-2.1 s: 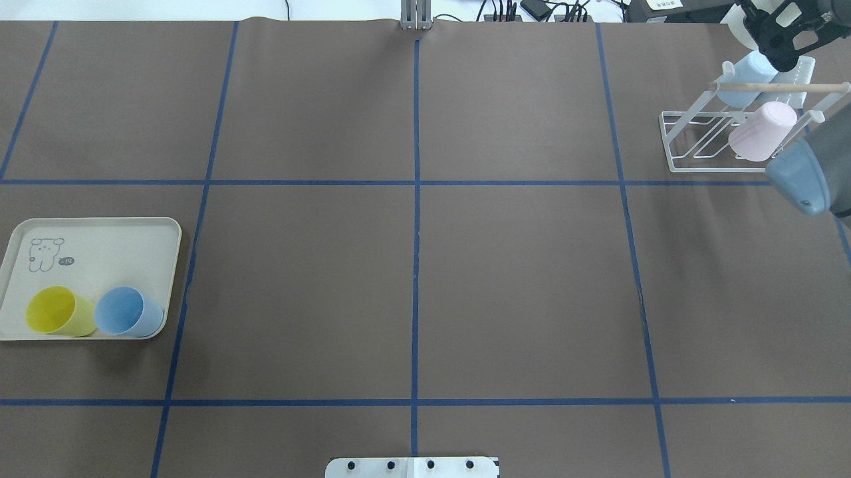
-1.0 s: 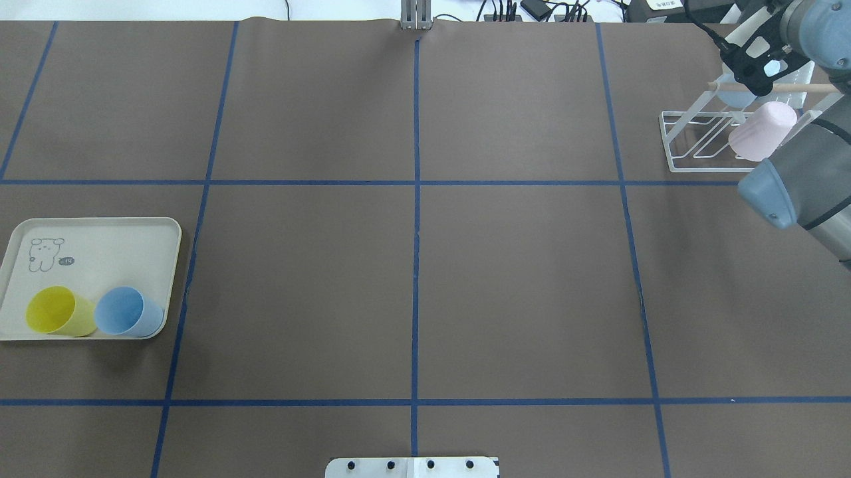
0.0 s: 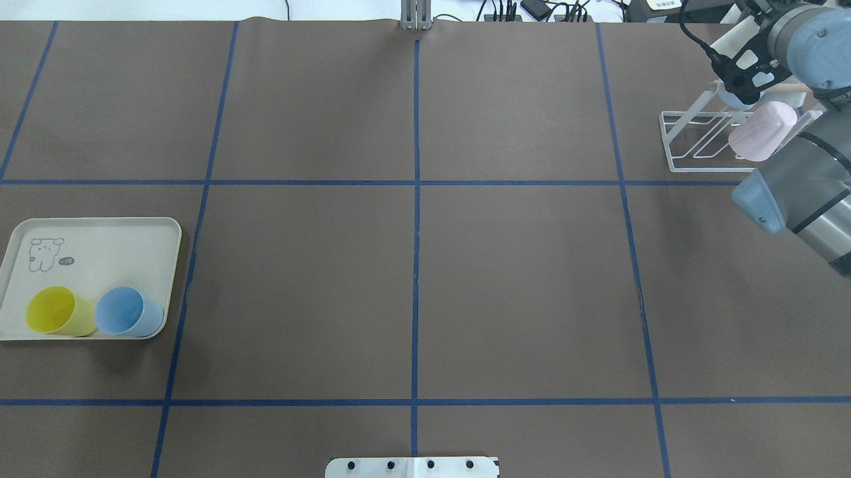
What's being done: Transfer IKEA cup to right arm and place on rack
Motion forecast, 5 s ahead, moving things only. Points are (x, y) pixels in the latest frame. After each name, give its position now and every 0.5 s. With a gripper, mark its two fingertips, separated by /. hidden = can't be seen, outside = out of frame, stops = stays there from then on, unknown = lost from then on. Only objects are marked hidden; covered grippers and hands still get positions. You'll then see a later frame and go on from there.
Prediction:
white cup: (738, 41) (733, 45) (725, 54) (719, 64) (713, 74) (707, 82) hidden hidden (710, 80) stops
robot's left gripper: outside outside outside outside outside outside outside outside/(8, 236) (16, 274)/(62, 288) outside/(30, 312) (9, 298)/(45, 306)
robot's right gripper: (777, 36)/(754, 11) (771, 38)/(748, 12) (762, 48)/(739, 23) (758, 55)/(731, 27) (754, 49)/(724, 9) (714, 67)/(712, 10) (650, 99)/(680, 44) (591, 149)/(626, 107) (581, 158)/(616, 118) stops

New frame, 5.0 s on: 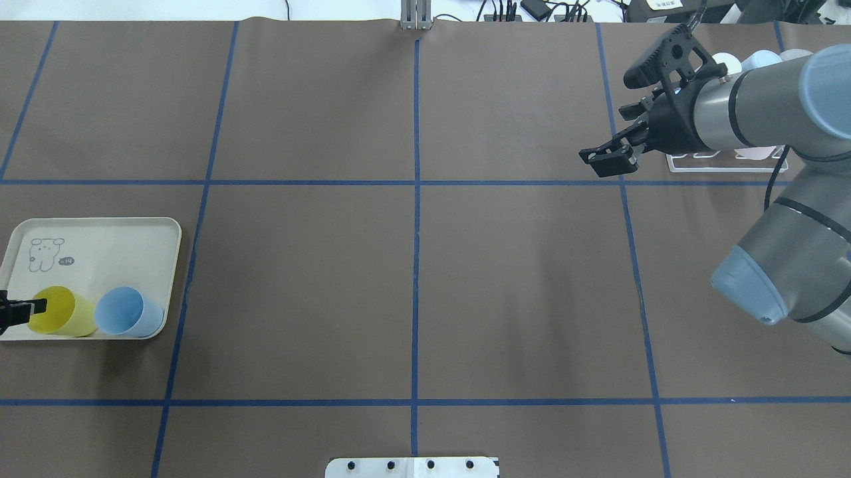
yellow cup: (60, 311) (60, 311) (60, 308) (61, 300) (67, 278) (139, 246) (232, 210) (297, 222) (325, 240) (333, 242) (336, 234)
robot's left gripper: (8, 298)/(44, 306) (28, 299)/(46, 303) (38, 301)/(43, 303) (39, 294)/(40, 294) (41, 265)/(42, 265) (101, 232)/(102, 232) (197, 198)/(198, 198) (274, 215)/(274, 215) (299, 238)/(300, 237) (305, 237)/(306, 237) (308, 229)/(309, 229)
robot's right gripper: (583, 157)/(619, 117) (584, 157)/(619, 117) (584, 157)/(619, 117) (564, 166)/(595, 122) (478, 190)/(505, 141) (415, 230)/(441, 177) (378, 258)/(400, 202) (352, 272)/(375, 213) (349, 276)/(371, 217) (346, 281)/(368, 220) (345, 282)/(367, 221)

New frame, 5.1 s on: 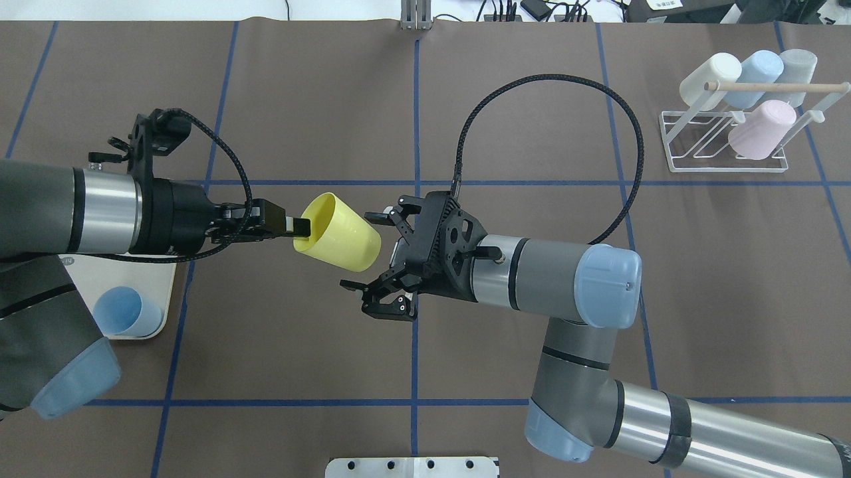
yellow cup: (336, 232) (336, 233) (345, 225) (378, 197) (411, 169) (488, 130) (633, 78) (724, 74) (747, 86) (745, 97) (753, 105)
robot's left gripper: (308, 229)/(309, 229) (308, 229)/(309, 228) (303, 229)/(315, 225) (259, 208)/(297, 197) (151, 186)/(199, 192) outside/(35, 183) outside outside outside outside outside
robot's right gripper: (345, 282)/(367, 221) (343, 278)/(362, 225) (343, 270)/(359, 226) (352, 259)/(368, 216) (403, 211)/(421, 171) (521, 155)/(534, 109) (668, 92)/(664, 42) (792, 75)/(769, 35) (796, 87)/(769, 53) (785, 93)/(757, 62) (801, 104)/(773, 74)

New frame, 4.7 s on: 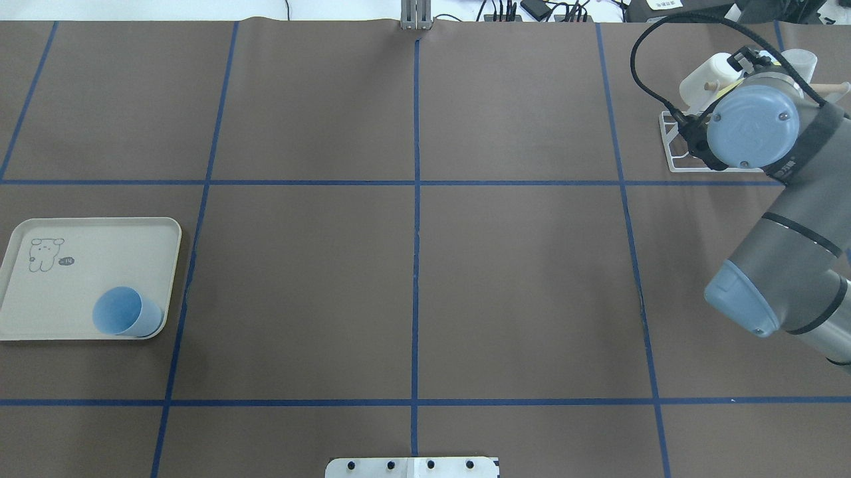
yellow cup: (745, 101) (756, 106) (758, 105) (747, 114) (736, 124) (726, 124) (725, 123) hidden hidden (725, 123) (725, 123)
robot's left gripper: outside outside outside outside outside outside outside outside/(15, 188) (36, 206)/(86, 218) (73, 255)/(123, 262) (70, 293)/(119, 300)
robot's right gripper: (790, 96)/(762, 66) (803, 105)/(774, 75) (802, 107)/(773, 78) (794, 110)/(766, 81) (784, 115)/(757, 88) (788, 123)/(751, 86) (772, 119)/(736, 77) (703, 140)/(688, 88) (624, 162)/(638, 105) (562, 189)/(591, 136) (551, 205)/(579, 153)

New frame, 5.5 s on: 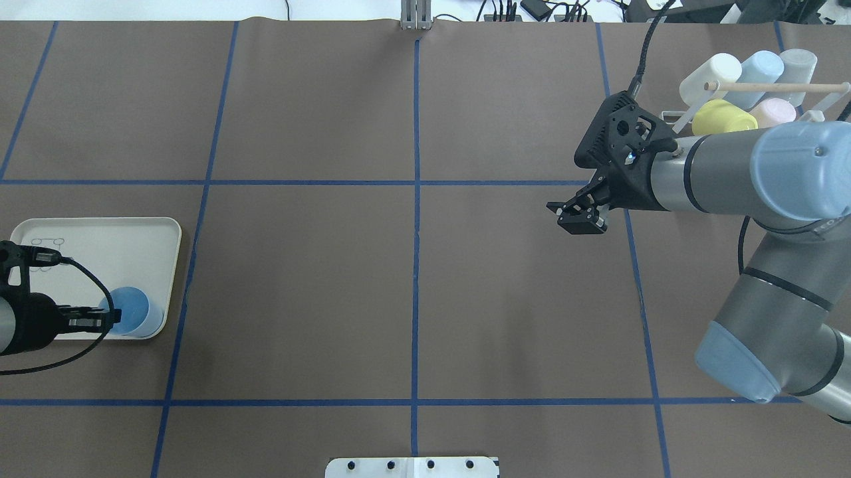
light blue cup: (132, 312) (125, 304) (107, 264) (178, 239) (283, 239) (361, 259) (389, 264) (404, 265) (409, 268) (413, 271) (421, 263)
robot's left gripper: (96, 313)/(125, 316) (105, 308)/(107, 309) (84, 261)/(85, 261) (151, 238)/(152, 239) (253, 229)/(254, 229) (336, 261)/(338, 261) (366, 266)/(368, 266) (378, 264)/(380, 264) (384, 270)/(385, 270) (385, 272)/(387, 272) (373, 267)/(394, 267)
robot's right gripper: (552, 206)/(580, 155) (551, 209)/(579, 157) (528, 227)/(553, 175) (471, 260)/(489, 204) (445, 297)/(456, 237) (427, 307)/(437, 245) (422, 312)/(432, 248) (420, 316)/(430, 251) (418, 316)/(428, 250) (415, 305)/(422, 258) (420, 301)/(428, 256)

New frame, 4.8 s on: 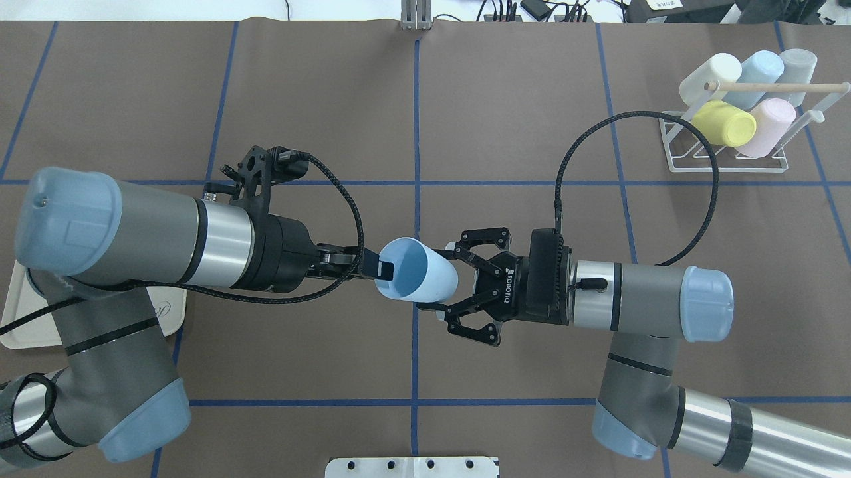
light blue cup: (416, 271) (430, 250) (511, 188) (617, 127) (781, 100) (850, 90) hidden (850, 102) (837, 111) (827, 110) (822, 110)
robot's left gripper: (381, 271)/(392, 272) (336, 244)/(380, 241) (230, 226)/(282, 231) (75, 201)/(130, 220) outside/(35, 208) stops
robot's right gripper: (418, 303)/(426, 257) (432, 284)/(441, 241) (496, 206)/(509, 167) (625, 152)/(634, 107) (827, 115)/(819, 69) outside outside outside outside outside outside

